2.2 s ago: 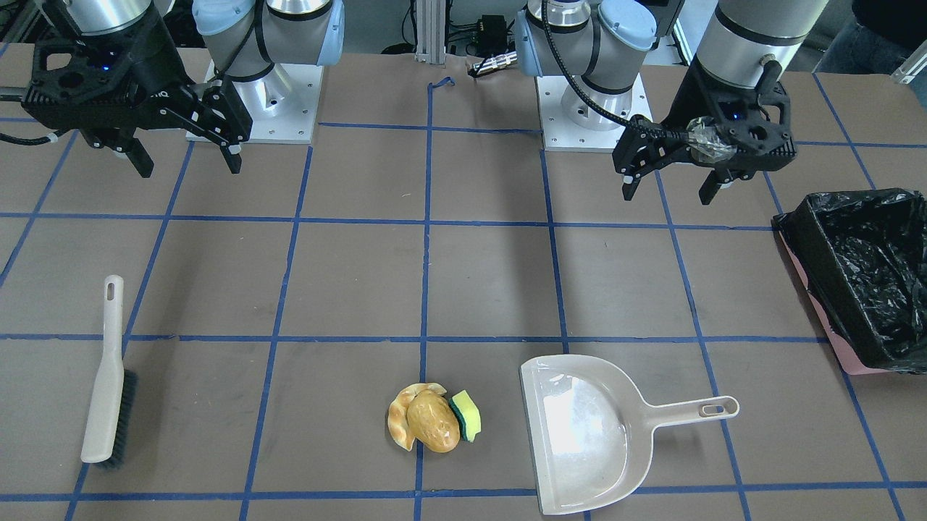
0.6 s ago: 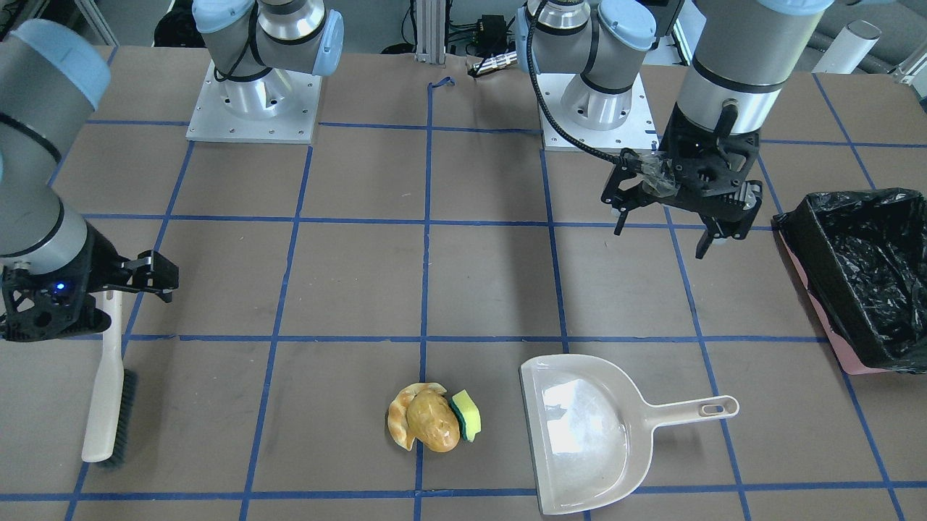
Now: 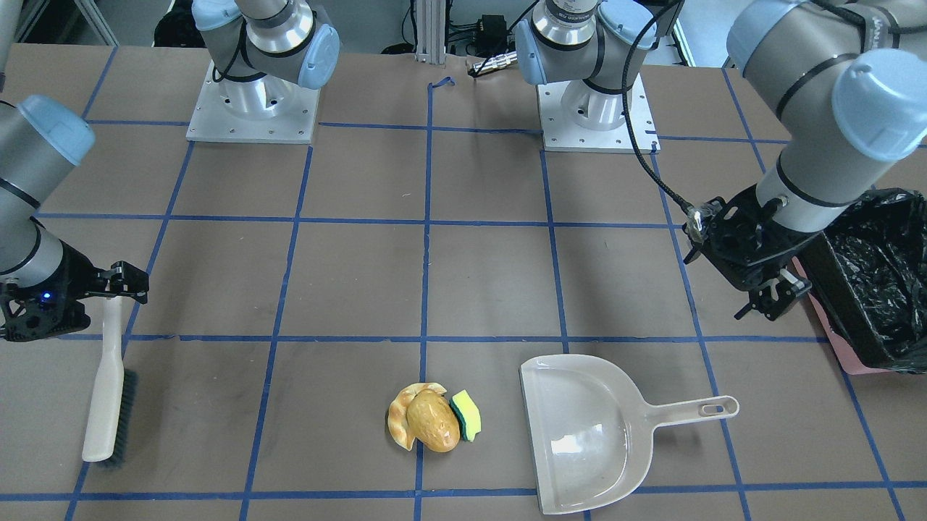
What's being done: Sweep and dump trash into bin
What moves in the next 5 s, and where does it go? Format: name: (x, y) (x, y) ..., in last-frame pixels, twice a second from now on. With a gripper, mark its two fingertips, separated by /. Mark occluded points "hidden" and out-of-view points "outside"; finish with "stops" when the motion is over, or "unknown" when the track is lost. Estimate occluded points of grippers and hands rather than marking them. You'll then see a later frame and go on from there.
white hand brush: (109, 385) (109, 385) (109, 385) (112, 385) (129, 383) (145, 381) (211, 370) (290, 357) (327, 352) (364, 350) (395, 367)
robot's left gripper: (733, 313)/(686, 263) (743, 385)/(719, 324) (741, 443)/(726, 379) (724, 454)/(712, 391) (709, 449)/(697, 390) (704, 445)/(692, 391) (701, 430)/(694, 397) (701, 425)/(695, 403) stops
robot's right gripper: (143, 301)/(84, 314) (152, 298)/(101, 310) (143, 304)/(108, 312) (140, 306)/(107, 313) (126, 311)/(110, 314) (149, 307)/(132, 308) (235, 293)/(218, 292) (326, 277)/(310, 273) (383, 271)/(369, 265) (414, 273)/(401, 268) (436, 287)/(423, 281)

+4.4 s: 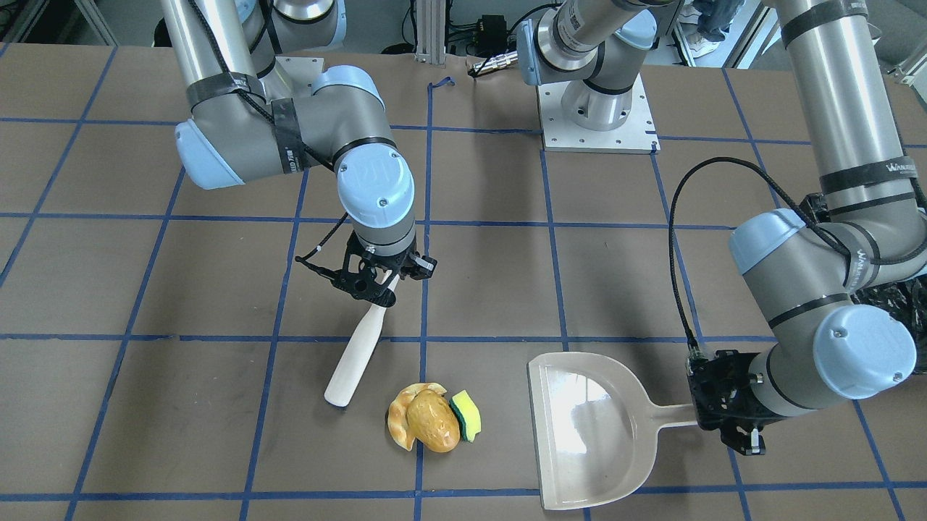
white hand brush: (359, 347) (391, 365) (423, 381) (466, 381) (510, 381) (530, 375) (532, 364) (492, 356) (377, 351) (272, 349) (217, 359)
white dustpan: (601, 427) (597, 432) (594, 437) (594, 437) (594, 437) (593, 437) (593, 438) (600, 437) (619, 432) (647, 421) (722, 373)
brown potato: (433, 423) (446, 426) (461, 430) (506, 439) (551, 448) (573, 453) (578, 456) (589, 455) (613, 450) (645, 439) (724, 392)
curved croissant: (408, 411) (420, 418) (435, 424) (481, 428) (527, 431) (547, 434) (549, 436) (558, 435) (579, 429) (608, 417) (685, 368)
yellow-green sponge: (465, 415) (474, 413) (485, 412) (532, 419) (580, 427) (602, 431) (606, 432) (616, 430) (637, 424) (666, 412) (743, 367)
robot's left gripper: (707, 426)/(702, 405) (703, 431)/(697, 409) (702, 432)/(696, 410) (702, 432)/(695, 410) (701, 432)/(695, 410) (701, 432)/(695, 410) (700, 432)/(693, 410) (698, 433)/(692, 411) (706, 432)/(699, 409) (758, 415)/(750, 392) (850, 386)/(841, 364)
robot's right gripper: (411, 272)/(397, 267) (433, 283)/(420, 278) (460, 301)/(446, 296) (489, 300)/(475, 296) (529, 298)/(515, 295) (572, 289)/(557, 288) (582, 283)/(566, 281) (539, 261)/(523, 259) (443, 260)/(427, 256) (310, 263)/(292, 261) (192, 275)/(175, 275)

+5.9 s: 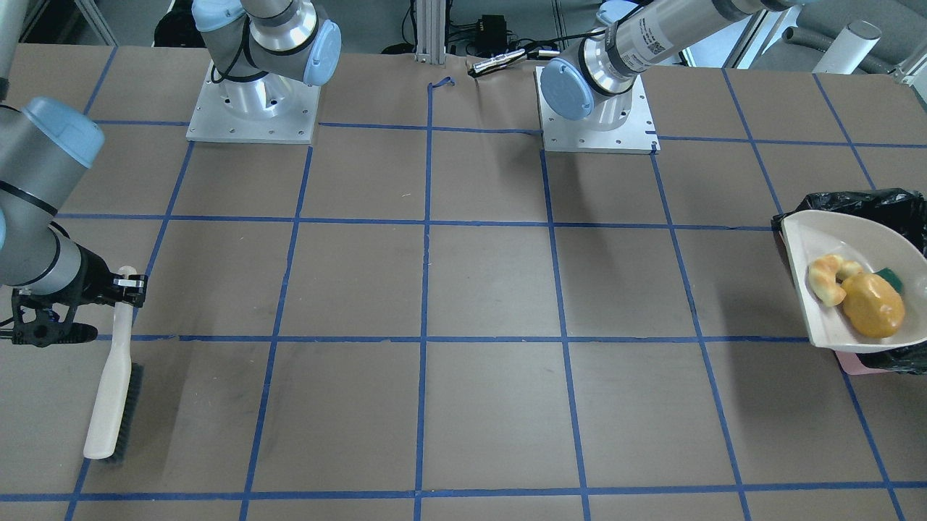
white dustpan: (865, 281) (882, 256) (900, 232) (908, 227) (906, 240) (905, 250) (904, 251) (904, 254) (910, 261) stops
brown potato: (873, 304) hidden hidden hidden hidden hidden hidden (827, 230) stops
curved croissant: (830, 276) (863, 251) (895, 225) (912, 218) (914, 229) (910, 235) (892, 233) (874, 231) (863, 238) stops
yellow-green sponge: (888, 282) hidden hidden hidden hidden hidden hidden (920, 247) hidden hidden hidden
robot's right gripper: (143, 302)/(127, 302) (135, 305)/(119, 305) (133, 304)/(117, 305) (136, 305)/(120, 305) (144, 304)/(108, 305) (137, 304)/(89, 304) (109, 282)/(41, 281) (117, 220)/(37, 218) (221, 194)/(138, 191) (252, 177)/(169, 177) (246, 179)/(164, 182)

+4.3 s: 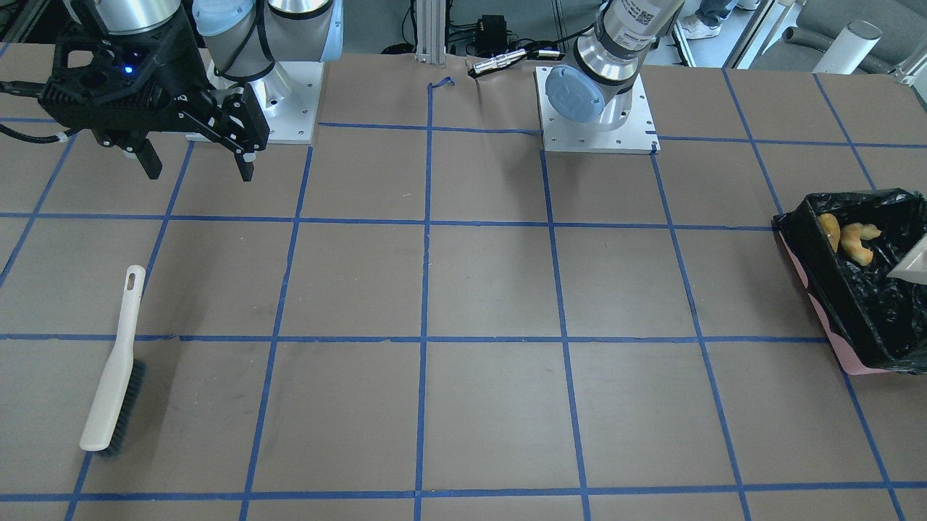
white dustpan: (914, 265) (912, 260) (910, 256) (911, 252) (913, 250) (916, 247) (909, 238) (893, 222) (859, 250) (794, 314) (709, 376)
yellow-green sponge: hidden hidden (911, 245) (902, 247) (883, 252) (864, 257) (855, 259) (855, 259) hidden hidden hidden
robot's left gripper: outside outside outside outside outside outside outside outside outside outside (832, 402)/(824, 380)

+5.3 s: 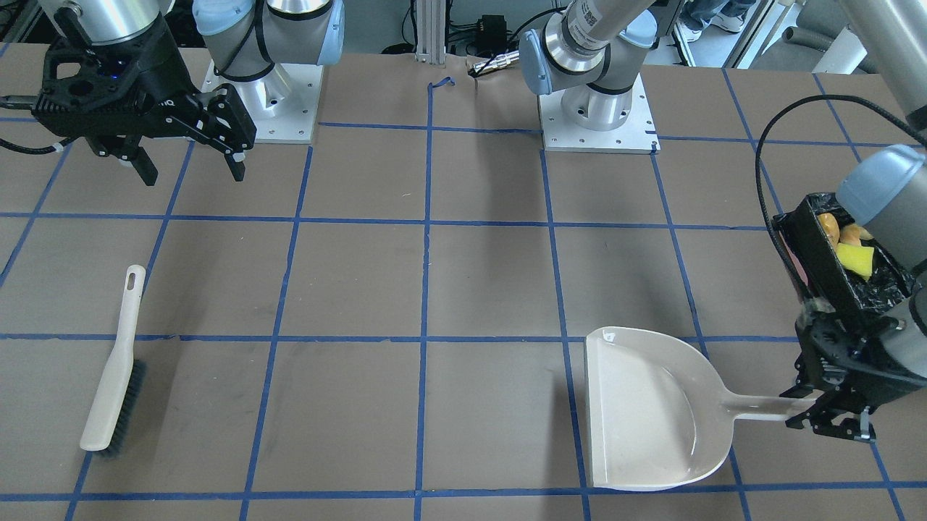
white dustpan: (665, 408) (636, 414) (609, 420) (603, 420) (597, 421) stops
robot's left gripper: (792, 424)/(785, 401) (746, 434)/(740, 411) (721, 432)/(717, 410) (707, 427)/(703, 405) (701, 426)/(697, 404) (699, 421)/(693, 391) (689, 418)/(667, 363) (663, 351)/(627, 297) (687, 245)/(628, 204) (689, 162)/(615, 144) (685, 158)/(612, 148)

